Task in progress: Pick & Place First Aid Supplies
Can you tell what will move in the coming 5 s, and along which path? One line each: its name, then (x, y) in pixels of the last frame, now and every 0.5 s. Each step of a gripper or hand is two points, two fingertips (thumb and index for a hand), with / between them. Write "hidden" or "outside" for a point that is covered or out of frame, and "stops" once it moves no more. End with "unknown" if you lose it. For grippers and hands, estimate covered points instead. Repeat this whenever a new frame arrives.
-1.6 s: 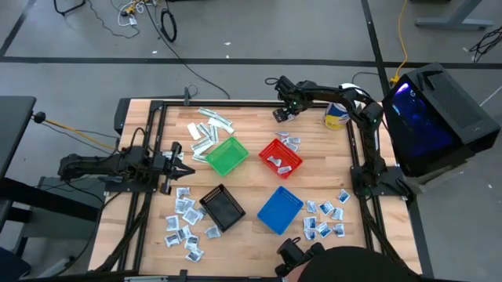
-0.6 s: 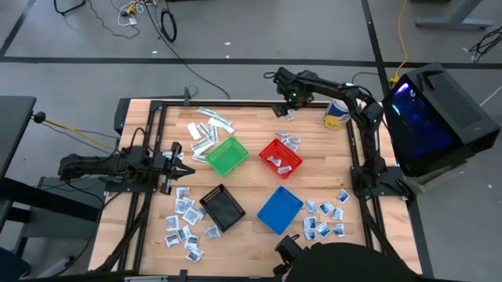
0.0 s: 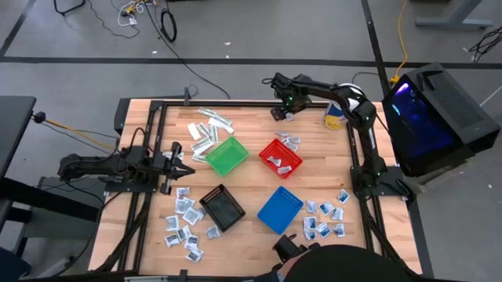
small white ointment packet: (289, 117) (289, 117) (289, 117) (289, 117) (288, 116) (286, 116) (285, 122) (283, 138) (282, 154) (282, 158) (283, 159)
robot's right gripper: (283, 119)/(294, 114) (283, 120)/(294, 116) (285, 119)/(291, 116) (287, 119)/(290, 117) (287, 115)/(290, 114) (284, 109)/(286, 107) (274, 129)/(276, 127) (279, 150)/(281, 147) (280, 159)/(281, 157) (280, 158)/(282, 152) (283, 139)/(287, 132)

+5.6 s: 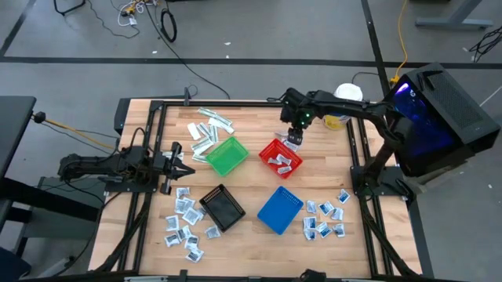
robot's right gripper: (290, 136)/(292, 128) (293, 137)/(295, 128) (293, 140)/(294, 129) (294, 142)/(295, 131) (295, 144)/(295, 133) (295, 144)/(296, 134) (296, 145)/(297, 137) (296, 142)/(297, 138) (298, 131)/(299, 126) (289, 140)/(290, 136) (283, 153)/(283, 148)

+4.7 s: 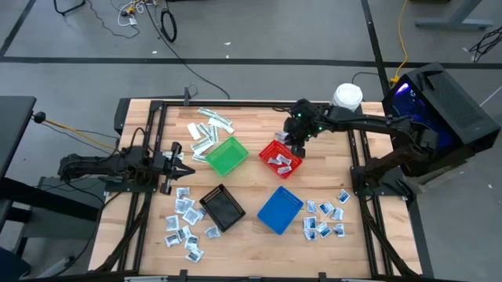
small white ointment packet: (289, 141) (287, 150) (284, 159) stops
robot's right gripper: (284, 145)/(285, 140) (284, 156)/(284, 150) (285, 158)/(285, 147) (287, 139)/(288, 126) (282, 129)/(284, 118) (280, 135)/(281, 124) (277, 137)/(278, 127) (277, 135)/(277, 129) (277, 133)/(277, 131) (278, 132)/(278, 132) (278, 129)/(278, 127)

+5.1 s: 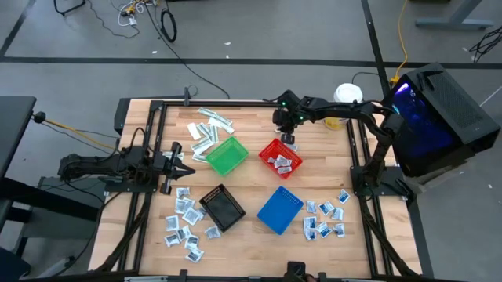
small white ointment packet: (282, 132) (282, 133) (283, 135) (284, 135) (284, 133) (285, 134) (284, 147) (282, 158) (281, 161) stops
robot's right gripper: (278, 130)/(278, 127) (277, 133)/(278, 126) (278, 136)/(278, 130) (279, 130)/(279, 130) (280, 126)/(280, 126) (279, 127)/(279, 127) (276, 145)/(276, 145) (277, 155)/(276, 155) (278, 157)/(278, 155) (280, 160)/(279, 153) (292, 157)/(292, 148)

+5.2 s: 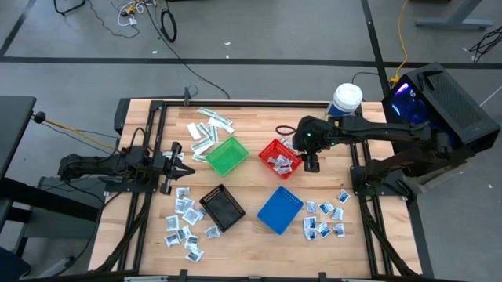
human hand: outside outside outside (320, 268)/(348, 274) (316, 265)/(346, 275) (310, 264)/(341, 272) (306, 267)/(340, 268) (304, 269)/(336, 268) stops
robot's right gripper: (296, 157)/(296, 147) (295, 143)/(297, 134) (295, 128)/(293, 119) (283, 110)/(284, 101) (285, 124)/(285, 116) (283, 129)/(281, 119) (287, 137)/(282, 126) (287, 141)/(281, 130) (288, 142)/(282, 131) stops

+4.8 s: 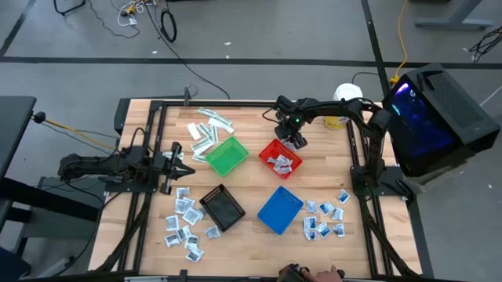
small white ointment packet: (284, 139) (284, 139) (284, 139) (283, 139) (283, 139) (283, 139) (283, 139) (283, 137) (283, 135) (284, 134) (279, 151)
robot's right gripper: (287, 141)/(283, 134) (286, 138)/(284, 135) (287, 131)/(286, 129) (284, 131)/(283, 127) (285, 136)/(280, 129) (286, 137)/(281, 131) (285, 137)/(282, 133) (284, 135)/(283, 133) (285, 129)/(284, 128) (282, 124)/(281, 122) (277, 144)/(276, 143)

